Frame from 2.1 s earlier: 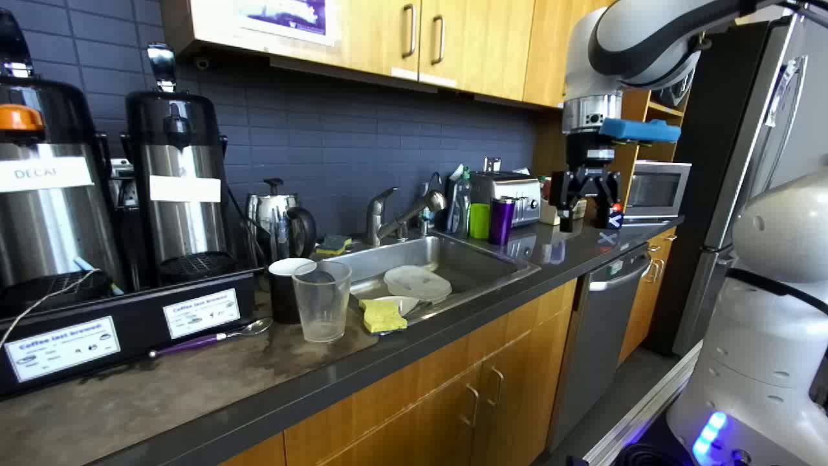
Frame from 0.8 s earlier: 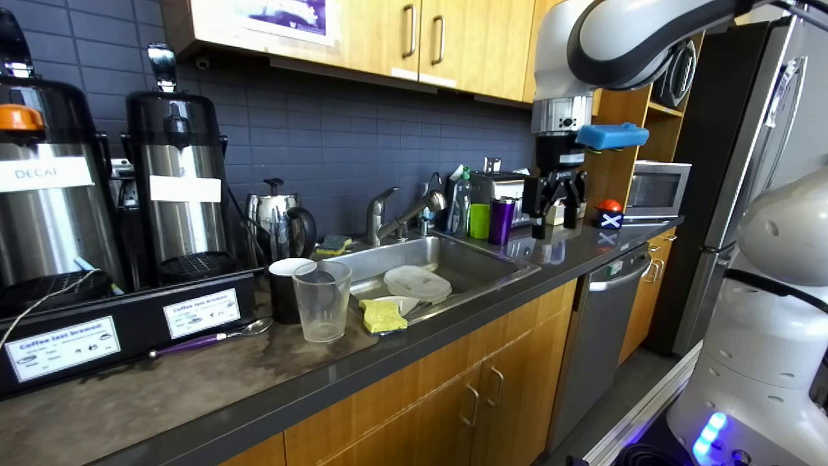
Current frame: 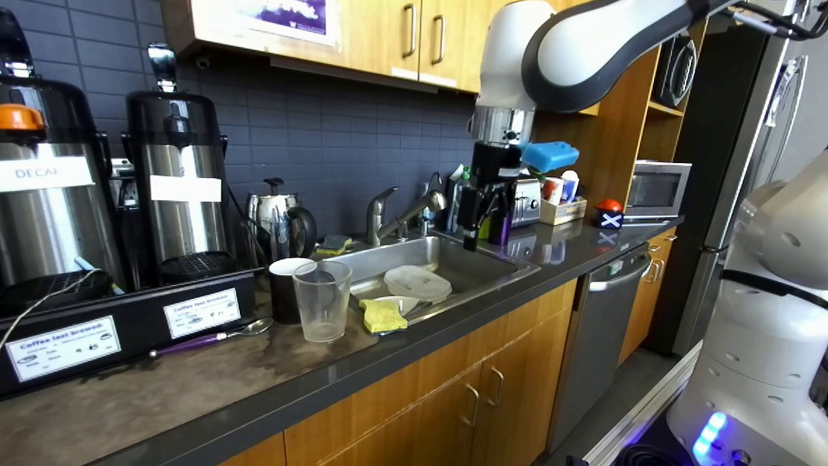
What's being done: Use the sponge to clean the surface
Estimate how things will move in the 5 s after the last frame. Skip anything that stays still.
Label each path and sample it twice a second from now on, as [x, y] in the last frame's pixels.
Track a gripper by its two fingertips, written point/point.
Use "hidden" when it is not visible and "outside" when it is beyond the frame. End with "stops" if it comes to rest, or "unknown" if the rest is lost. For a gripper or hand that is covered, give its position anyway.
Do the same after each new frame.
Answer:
gripper: [493, 237]/[470, 249] [445, 239]/[421, 249] [414, 251]/[388, 260] [414, 274]/[388, 285] [411, 291]/[385, 304] [411, 307]/[386, 322] [407, 309]/[381, 323] [404, 307]/[379, 322] [395, 314]/[376, 328] [383, 322]/[376, 326] [386, 323]/[382, 325]

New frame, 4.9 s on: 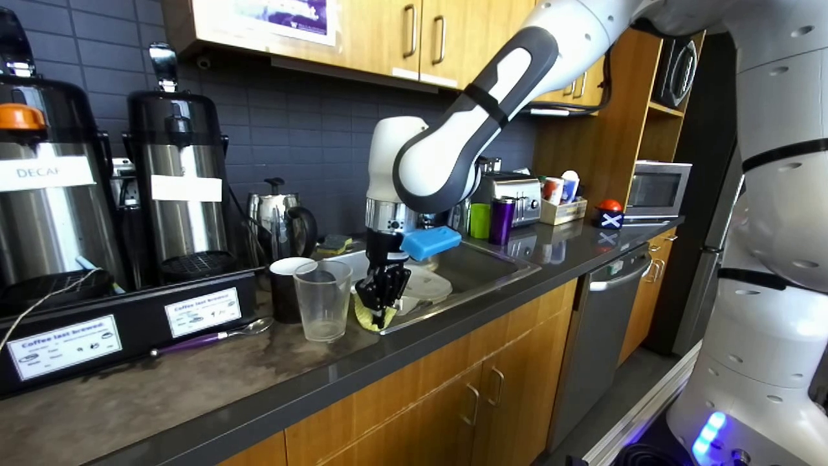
yellow sponge: [374, 313] [398, 316] [416, 314] [433, 312] [451, 302] [470, 292] [489, 283] [511, 276] [528, 271] [536, 268] [541, 268]
gripper: [383, 323]/[379, 326] [405, 324]/[401, 326] [424, 332]/[420, 334] [442, 327]/[438, 329] [461, 312]/[457, 313] [478, 301]/[475, 302] [496, 294]/[493, 294] [518, 285]/[515, 285] [534, 279]/[530, 280] stops

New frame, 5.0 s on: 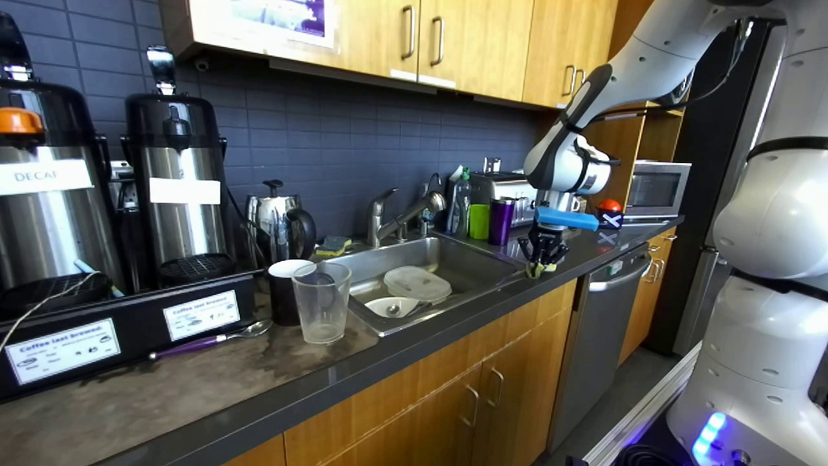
gripper: [538, 277]/[534, 277] [538, 277]/[534, 276] [538, 277]/[534, 275] [540, 272]/[536, 271] [526, 261]/[522, 260] stops

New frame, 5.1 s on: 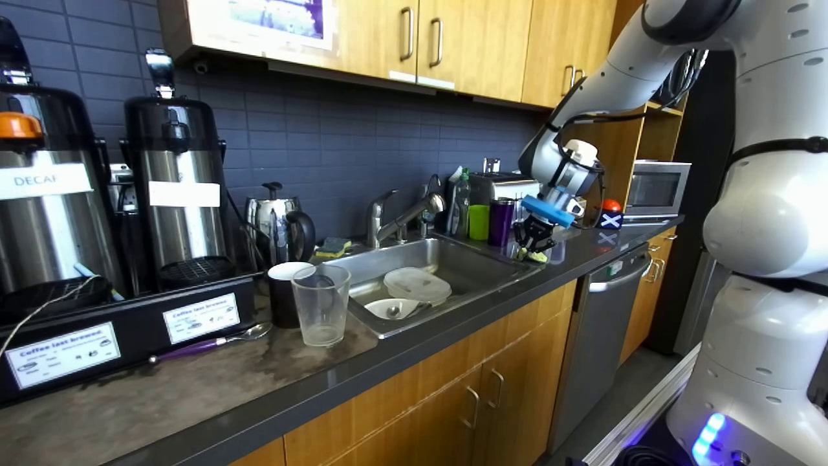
yellow sponge: [533, 255] [533, 255] [530, 252] [540, 250] [543, 250] [532, 253] [520, 256] [506, 265] [500, 270] [505, 268] [511, 265]
gripper: [523, 260]/[520, 258] [523, 260]/[520, 258] [521, 257]/[518, 255] [530, 254]/[527, 252] [535, 256]/[532, 254] [520, 259]/[517, 257] [516, 259]/[513, 258] [499, 274]/[495, 273] [502, 278]/[498, 277] [510, 277]/[506, 276] [515, 270]/[511, 269]

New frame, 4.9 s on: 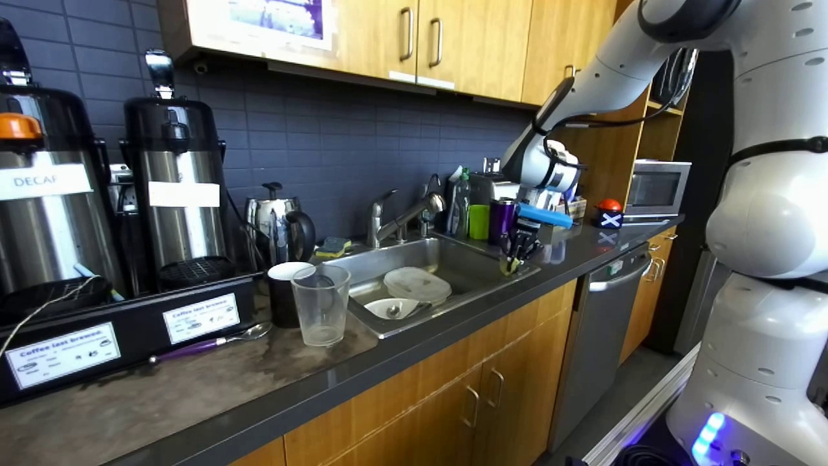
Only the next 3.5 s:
yellow sponge: [510, 265] [521, 259] [524, 259] stops
gripper: [514, 271]/[511, 270] [524, 265]/[520, 264] [534, 264]/[530, 263] [537, 265]/[521, 261] [549, 268]/[519, 261] [559, 275]/[528, 270] [565, 276]/[533, 274] [552, 265]/[523, 266]

